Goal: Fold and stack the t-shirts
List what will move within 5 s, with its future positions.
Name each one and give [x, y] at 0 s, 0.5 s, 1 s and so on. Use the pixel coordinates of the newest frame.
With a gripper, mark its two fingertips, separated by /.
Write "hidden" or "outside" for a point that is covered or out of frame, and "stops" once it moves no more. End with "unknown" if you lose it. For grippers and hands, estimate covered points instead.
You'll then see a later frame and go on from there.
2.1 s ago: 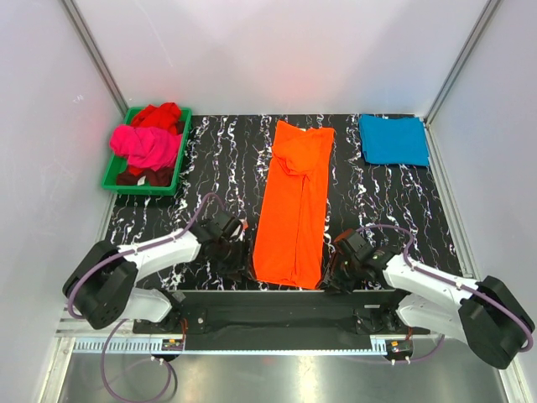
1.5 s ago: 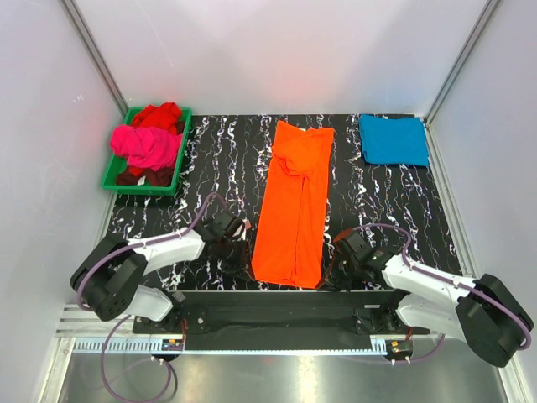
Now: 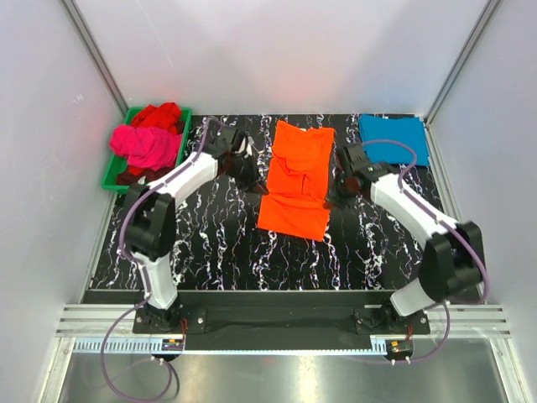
robot's left gripper: [267, 193]/[267, 193] [269, 176]/[269, 176] [273, 170]/[273, 170] [271, 172]/[271, 172] [263, 172]/[269, 167] [275, 176]/[277, 175] [277, 178]/[279, 177] [279, 181]/[281, 180] [277, 174]/[280, 173] [274, 167]/[278, 166] [277, 179]/[277, 179]
robot's right gripper: [326, 206]/[326, 206] [327, 187]/[327, 187] [330, 183]/[330, 183] [327, 184]/[327, 184] [324, 179]/[330, 181] [324, 187]/[324, 187] [321, 179]/[321, 179] stops

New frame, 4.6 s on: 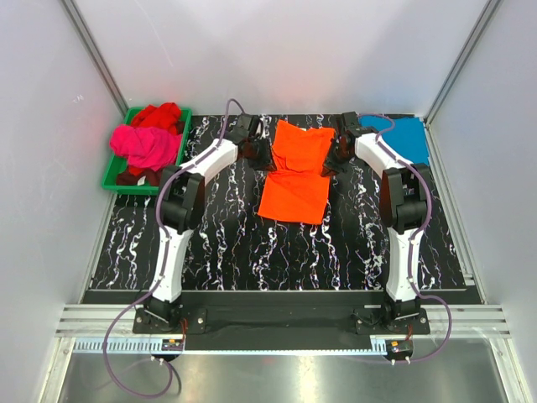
robot's left gripper: [273, 170]/[276, 169] [278, 179]/[278, 179] [280, 170]/[281, 170] [263, 164]/[266, 163] [264, 212]/[267, 212] [261, 213]/[265, 212] [268, 213]/[271, 212] [258, 218]/[264, 217] [257, 227]/[261, 226] [256, 193]/[263, 192] [262, 182]/[269, 181]
robot's right gripper: [323, 176]/[323, 176] [323, 176]/[323, 176] [323, 174]/[324, 174] [319, 188]/[323, 190] [314, 224]/[317, 226] [314, 223]/[317, 226] [307, 223]/[307, 223] [314, 217]/[316, 219] [318, 231]/[319, 232] [325, 217]/[330, 220] [327, 188]/[334, 192]

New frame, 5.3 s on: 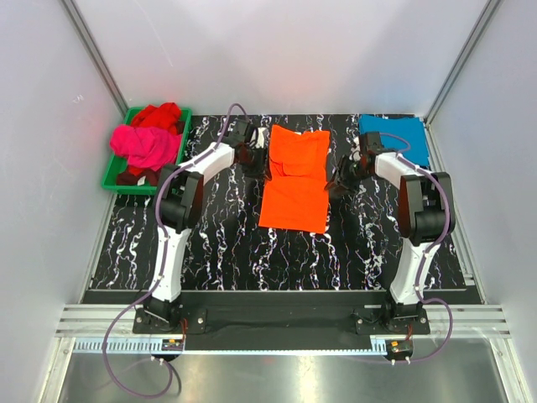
orange t-shirt: [295, 180] [295, 180] [292, 179] [292, 179] [292, 179] [292, 179] [293, 179] [287, 186] [285, 186] [287, 175] [285, 168]
robot's left gripper: [263, 178]/[271, 178] [271, 176]/[271, 176] [264, 176]/[264, 176] [248, 178]/[257, 177] [243, 223]/[252, 221] [253, 223]/[261, 220] [257, 223]/[260, 222] [257, 235]/[257, 235] [255, 228]/[255, 228] [254, 177]/[254, 177] [255, 147]/[255, 147]
robot's right gripper: [326, 190]/[332, 193] [326, 203]/[332, 207] [325, 200]/[332, 204] [321, 204]/[333, 213] [308, 223]/[319, 231] [310, 228]/[316, 233] [314, 231]/[314, 231] [317, 232]/[317, 232] [323, 222]/[323, 222] [318, 174]/[318, 174] [315, 146]/[315, 146]

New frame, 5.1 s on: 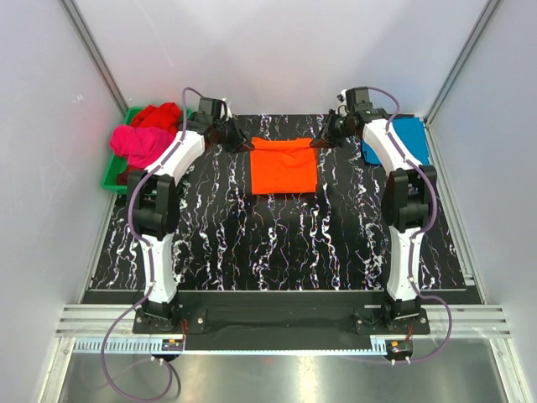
orange t-shirt: [284, 166] [282, 152] [280, 148] [280, 148] [280, 148] [281, 156] [279, 192] [279, 207] stops
robot's left gripper: [253, 147]/[253, 147] [254, 130]/[254, 130] [249, 125]/[255, 120] [243, 147]/[253, 141] [246, 167]/[255, 164] [253, 172]/[253, 172] [249, 226]/[250, 226] [239, 195]/[248, 193] [243, 186]/[252, 184] [246, 185]/[254, 184] [251, 183]/[255, 182]
robot's right gripper: [312, 145]/[312, 145] [307, 128]/[307, 128] [304, 118]/[311, 124] [315, 142]/[324, 151] [306, 162]/[314, 169] [306, 180]/[306, 180] [309, 224]/[310, 225] [311, 212]/[324, 218] [312, 179]/[321, 183] [308, 178]/[316, 181] [307, 180]/[314, 183]

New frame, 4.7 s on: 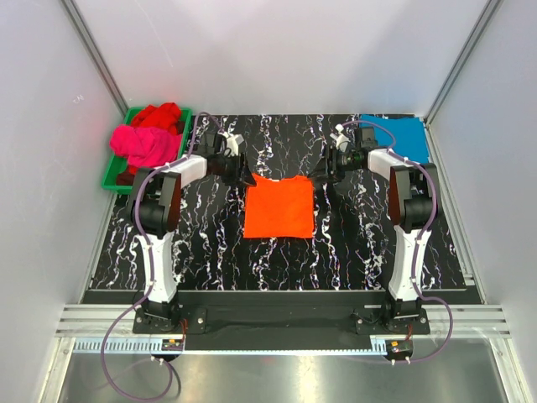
orange t-shirt: [279, 207] [279, 207] [279, 207] [279, 207] [279, 207] [280, 205] [280, 205] [280, 205] [280, 205] [279, 201] [275, 188]
robot's left gripper: [247, 185]/[256, 184] [254, 182]/[254, 182] [252, 183]/[256, 182] [248, 178]/[255, 177] [249, 181]/[256, 180] [254, 184]/[254, 184] [253, 176]/[255, 176] [250, 179]/[255, 179] [250, 182]/[255, 182] [254, 182]/[254, 182] [252, 170]/[252, 170]

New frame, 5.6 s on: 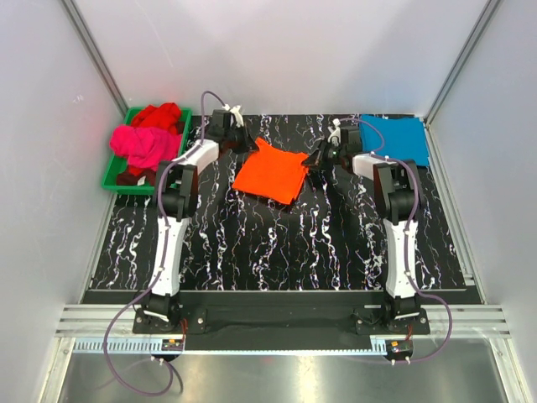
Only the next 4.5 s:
orange t-shirt: [271, 172] [276, 173] [276, 178] [276, 190] [275, 198] stops
robot's left gripper: [258, 148]/[258, 148] [245, 140]/[254, 138] [241, 174]/[249, 172] [243, 200]/[243, 200] [238, 198]/[245, 196] [254, 212]/[261, 210] [244, 207]/[251, 205] [231, 203]/[239, 200] [232, 205]/[241, 201] [232, 214]/[240, 212]
robot's right gripper: [304, 164]/[304, 164] [307, 146]/[321, 155] [299, 163]/[311, 170] [308, 201]/[308, 201] [309, 202]/[314, 204] [292, 228]/[294, 230] [295, 224]/[298, 225] [276, 215]/[277, 216] [277, 186]/[293, 193] [294, 191]/[315, 199]

